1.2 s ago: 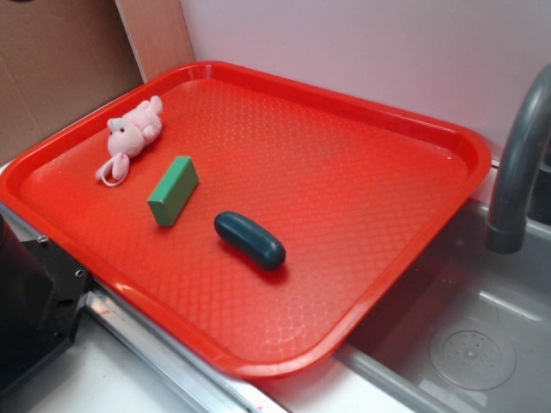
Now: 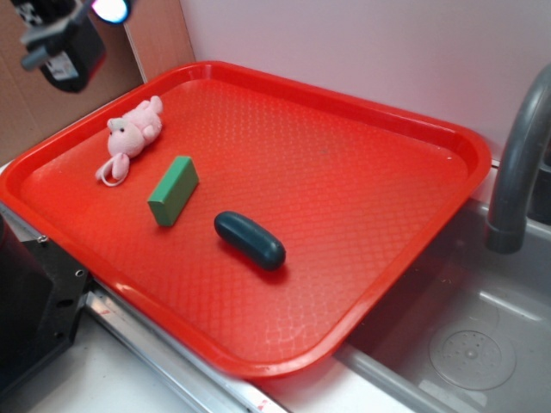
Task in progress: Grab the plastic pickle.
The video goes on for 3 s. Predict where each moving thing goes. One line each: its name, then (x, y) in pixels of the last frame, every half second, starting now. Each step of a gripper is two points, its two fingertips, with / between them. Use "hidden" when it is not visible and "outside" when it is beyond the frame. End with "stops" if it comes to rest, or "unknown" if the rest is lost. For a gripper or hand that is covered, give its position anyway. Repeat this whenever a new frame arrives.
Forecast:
dark green plastic pickle: (250, 240) (250, 240) (250, 240) (250, 240) (252, 237) (251, 217) (235, 175)
robot's right gripper: (137, 14)/(112, 62) (232, 89)/(170, 133) (279, 164)/(220, 206) (289, 222)/(235, 264) (293, 229)/(250, 268) (286, 231)/(255, 261) (233, 132)/(224, 165)

